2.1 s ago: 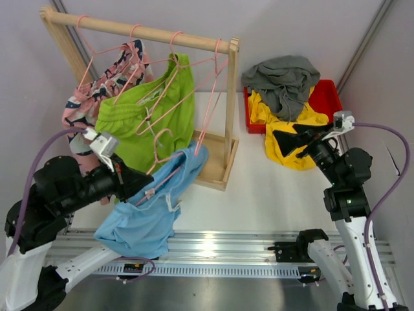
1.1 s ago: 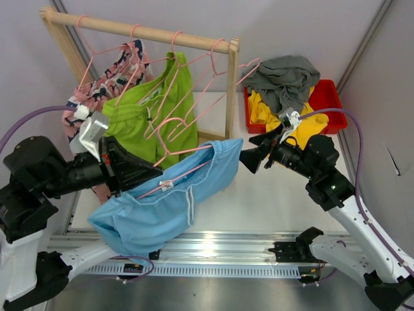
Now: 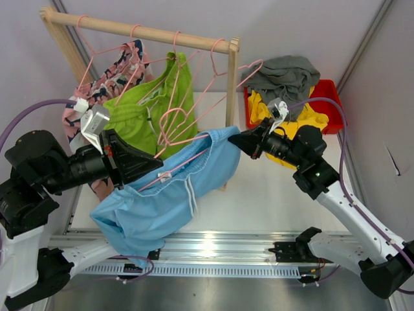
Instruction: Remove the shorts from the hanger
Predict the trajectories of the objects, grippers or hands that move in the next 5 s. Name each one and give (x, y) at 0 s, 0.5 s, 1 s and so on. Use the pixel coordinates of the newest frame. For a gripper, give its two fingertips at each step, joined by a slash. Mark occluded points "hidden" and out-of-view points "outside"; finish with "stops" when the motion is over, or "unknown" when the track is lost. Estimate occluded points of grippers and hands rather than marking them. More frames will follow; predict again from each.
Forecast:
light blue shorts: (164, 195) (201, 174) (212, 176) (204, 195) (206, 218) (215, 213) (223, 211) (226, 211) (225, 212) (226, 209) (280, 130)
pink wire hanger: (170, 154) (183, 155) (191, 146) (204, 124) (160, 112) (166, 128) (181, 117) (199, 78) (210, 65) (194, 93) (196, 91)
robot's left gripper: (164, 161)/(164, 161) (173, 172)/(173, 172) (174, 175)/(174, 175) (188, 141)/(188, 141) (155, 129)/(155, 129) (141, 143)/(141, 143) (171, 125)/(171, 125) (191, 83)/(191, 83) (204, 73)/(204, 74) (190, 77)/(213, 82) (128, 78)/(156, 86)
robot's right gripper: (230, 136)/(230, 136) (270, 108)/(270, 108) (279, 107)/(279, 107) (243, 142)/(243, 142) (221, 180)/(221, 180) (242, 166)/(242, 166) (252, 165)/(252, 165) (255, 165)/(255, 165) (252, 168)/(252, 168) (258, 161)/(258, 161) (309, 59)/(309, 59)

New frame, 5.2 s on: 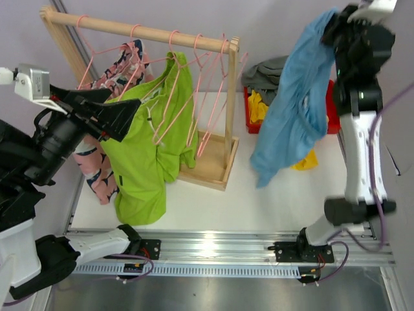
light blue shorts: (298, 104) (302, 104) (305, 104) (306, 102) stops
lime green shorts: (149, 136) (149, 136) (149, 136) (149, 136) (153, 135) (147, 131) (142, 138) (145, 172) (155, 184) (160, 189) (163, 194)
pink patterned shorts: (109, 119) (109, 119) (109, 119) (109, 119) (108, 120) (104, 125) (103, 127) (112, 118) stops
pink wire hanger: (140, 76) (140, 76) (140, 76) (140, 76) (134, 75) (119, 70) (112, 81) (132, 138) (156, 167) (163, 168) (163, 164)
robot's left gripper: (114, 89)/(141, 98) (109, 107)/(138, 110) (122, 98)/(153, 97) (110, 75)/(140, 71) (124, 83)/(138, 81) (131, 78)/(131, 78) (112, 93)/(112, 93) (136, 151)/(136, 151) (157, 179)/(157, 179) (163, 176)/(163, 176) (162, 172)/(162, 172)
robot's right gripper: (332, 13)/(332, 13) (304, 83)/(318, 96) (309, 60)/(329, 72) (309, 112)/(329, 120) (302, 122)/(322, 129) (297, 122)/(318, 129) (293, 123)/(314, 128) (287, 127)/(307, 127) (259, 139)/(274, 127) (252, 141)/(268, 125) (243, 152)/(252, 132)

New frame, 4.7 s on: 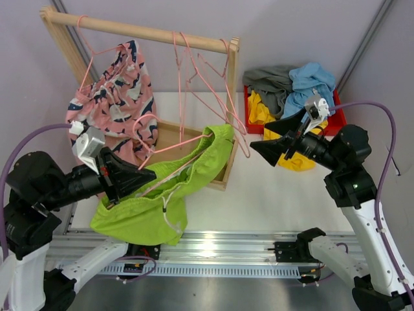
lime green shorts: (162, 193) (164, 194) (168, 200) (171, 201) (202, 177) (204, 173) (216, 189) (276, 147) (322, 73) (309, 83) (310, 84)
pink wire hanger: (206, 88) (198, 86) (189, 88) (189, 89) (181, 89) (190, 89) (192, 89) (188, 89) (185, 89) (184, 89) (185, 84)
pink wire hanger: (162, 162) (164, 166) (161, 176) (158, 180) (169, 163) (165, 147) (144, 121) (102, 124) (117, 125) (131, 112) (156, 83)
robot's left gripper: (157, 173)/(157, 173) (163, 176)/(163, 176) (153, 193)/(153, 193) (152, 196)/(152, 196) (166, 183)/(166, 183) (156, 175)/(156, 175) (164, 125)/(164, 125) (105, 150)/(105, 150) (121, 142)/(121, 142) (139, 119)/(139, 119) (165, 72)/(165, 72)
robot's right gripper: (251, 143)/(265, 125) (233, 163)/(240, 142) (234, 165)/(243, 143) (238, 149)/(238, 149) (267, 111)/(267, 111) (276, 108)/(276, 108) (221, 168)/(221, 168) (329, 74)/(329, 74) outside (296, 87)/(312, 98) (300, 109)/(317, 119)

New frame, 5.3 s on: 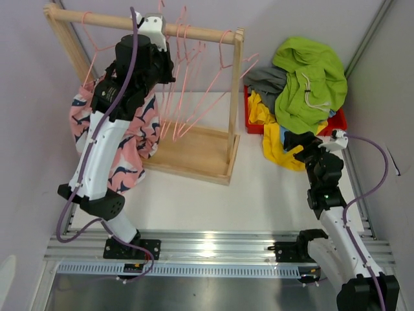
pink patterned shorts: (118, 119) (121, 119) (121, 119) (121, 119) (121, 119) (125, 121) (131, 119) (136, 105) (148, 146) (158, 180) (179, 188)
pink wire hanger: (186, 82) (196, 78) stops
pink wire hanger: (169, 68) (169, 78) (171, 78) (173, 78) stops
pink wire hanger: (102, 63) (105, 64) (105, 64) (105, 64) (105, 64) (105, 64) hidden (109, 51) (133, 110) (155, 159) (160, 161)
robot's left gripper: (171, 64)/(171, 64) (175, 81)/(176, 81) (144, 78)/(168, 78) (95, 66)/(119, 59) (83, 69)/(104, 62) (95, 74)/(109, 69) (105, 71)/(105, 71) (114, 57)/(114, 57) (122, 121)/(122, 121) (164, 183)/(164, 183) (159, 187)/(159, 187)
robot's right gripper: (287, 132)/(304, 140) (288, 134)/(305, 142) (290, 138)/(308, 146) (289, 139)/(308, 146) (287, 139)/(306, 146) (287, 139)/(306, 146) (287, 140)/(306, 146) (288, 139)/(306, 145) (284, 139)/(302, 141) (270, 126)/(285, 111) (264, 138)/(274, 117)

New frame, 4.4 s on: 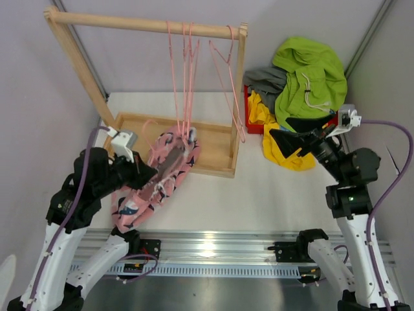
pink patterned shorts: (154, 179) (175, 186) (197, 194) (199, 193) (194, 188) (205, 177) (207, 187) (216, 200) (273, 152) (294, 80) (293, 68)
pink wire hanger: (191, 78) (193, 78) (195, 78) (194, 78) (194, 78) (196, 78) (195, 78) (195, 78) (196, 78) (202, 77) (201, 77)
pink wire hanger: (154, 159) (159, 161) (164, 162) (165, 162) (165, 166) (168, 156) (171, 132) (164, 117) (130, 130) (123, 125) (129, 110)
robot's left gripper: (157, 171)/(157, 171) (164, 190)/(164, 190) (161, 179)/(161, 179) (159, 176)/(159, 176) (159, 177)/(159, 177) (161, 184)/(161, 184) (160, 176)/(160, 176) (151, 137)/(151, 137) (112, 154)/(112, 154) (132, 140)/(132, 140) (137, 119)/(137, 119)
robot's right gripper: (271, 129)/(287, 118) (265, 134)/(276, 114) (247, 148)/(251, 124) (239, 155)/(244, 133) (240, 143)/(240, 143) (273, 94)/(273, 94) (267, 109)/(267, 109) (230, 140)/(230, 140) (310, 71)/(310, 71) outside (304, 32)/(322, 39)

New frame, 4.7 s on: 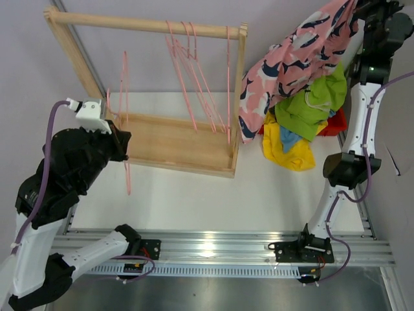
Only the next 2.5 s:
pink patterned shorts: (296, 62) (292, 72) (287, 81) (283, 89) stops
pink wire hanger: (122, 122) (133, 104) (145, 86) (153, 71) stops
robot's left gripper: (131, 133)/(131, 133) (144, 103)/(144, 103) (151, 66)/(151, 66) (153, 68)/(157, 67) (124, 106)/(151, 103) (84, 141)/(112, 142)
robot's right gripper: outside (291, 80)/(308, 88) (298, 101)/(318, 106) (279, 125)/(297, 127) (275, 131)/(294, 132) (299, 144)/(317, 124)

